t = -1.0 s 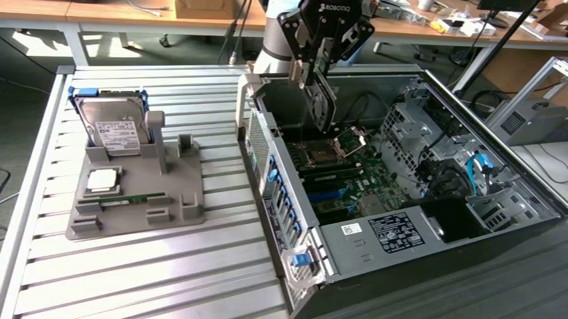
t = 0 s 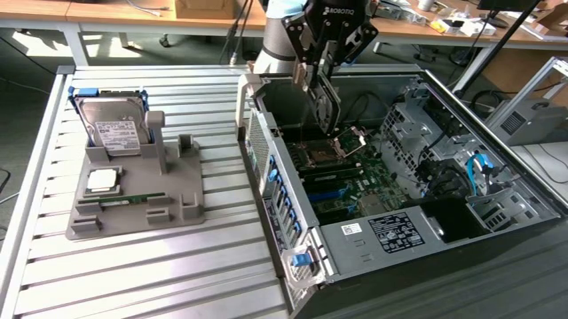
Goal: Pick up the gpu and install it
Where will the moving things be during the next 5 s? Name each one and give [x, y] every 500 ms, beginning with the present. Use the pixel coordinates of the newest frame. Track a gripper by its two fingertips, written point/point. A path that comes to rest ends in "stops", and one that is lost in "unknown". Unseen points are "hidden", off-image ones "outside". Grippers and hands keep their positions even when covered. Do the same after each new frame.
graphics card: [320, 99] [322, 100] [324, 101] [325, 102] [327, 103] [329, 104] [330, 104] [332, 105] [335, 106] [337, 108] [339, 109]
gripper: [321, 84]/[311, 84] [322, 86]/[312, 86] [324, 87]/[313, 87] [325, 87]/[315, 88] [327, 88]/[316, 88] [329, 89]/[318, 89] [330, 90]/[320, 90] [332, 91]/[321, 91] [334, 91]/[323, 92] stops

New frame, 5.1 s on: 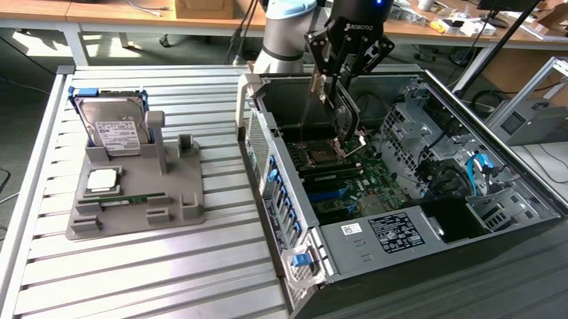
graphics card: [340, 109] [342, 110] [344, 111] [345, 111] [347, 112] [349, 113] [351, 114] [354, 114] [355, 115] stops
gripper: [338, 93]/[328, 94] [340, 95]/[330, 95] [342, 95]/[332, 95] [345, 96]/[335, 96] [347, 97]/[337, 97] [349, 98]/[339, 98] [351, 99]/[342, 99] [353, 100]/[343, 100] [355, 101]/[345, 101] stops

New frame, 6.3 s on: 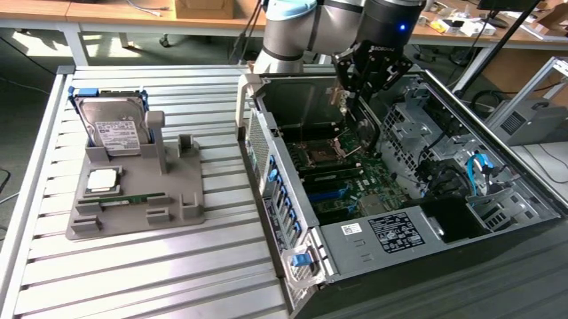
graphics card: [360, 121] [361, 122] [362, 123] [363, 124] [364, 125] [365, 126] [366, 128] stops
gripper: [361, 107]/[351, 108] [362, 109]/[353, 109] [363, 110]/[354, 110] [364, 111]/[355, 112] [365, 112]/[356, 113] [366, 114]/[357, 114] [366, 115]/[357, 115] [367, 116]/[358, 116] stops

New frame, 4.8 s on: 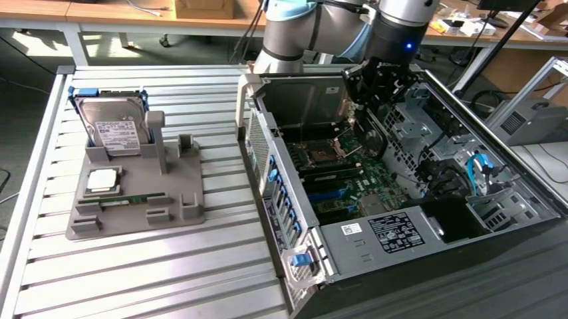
gripper: [369, 118]/[360, 119] [369, 120]/[360, 121] [368, 122]/[360, 123] [369, 124]/[361, 124] [370, 125]/[361, 125] [370, 127]/[361, 127] stops

